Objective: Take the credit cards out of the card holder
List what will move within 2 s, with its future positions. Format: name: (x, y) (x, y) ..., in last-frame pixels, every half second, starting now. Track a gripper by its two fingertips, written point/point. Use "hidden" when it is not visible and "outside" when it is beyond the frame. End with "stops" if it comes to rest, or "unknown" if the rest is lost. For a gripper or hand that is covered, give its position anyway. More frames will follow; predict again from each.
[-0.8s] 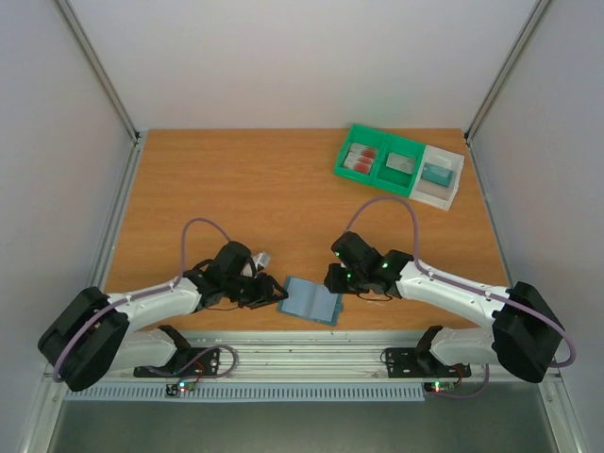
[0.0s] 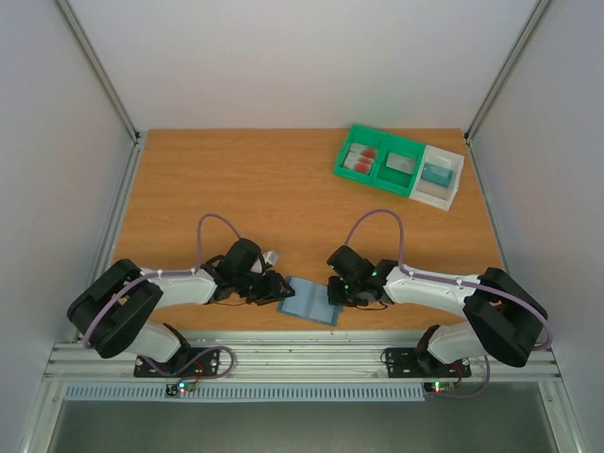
robot's left gripper: (285, 296)/(294, 293) (296, 297)/(297, 297) (287, 296)/(297, 292) (254, 267)/(285, 265) (234, 236)/(268, 238)
robot's right gripper: (331, 297)/(333, 297) (330, 296)/(331, 296) (326, 289)/(327, 289) (329, 264)/(359, 264) (355, 241)/(391, 241)

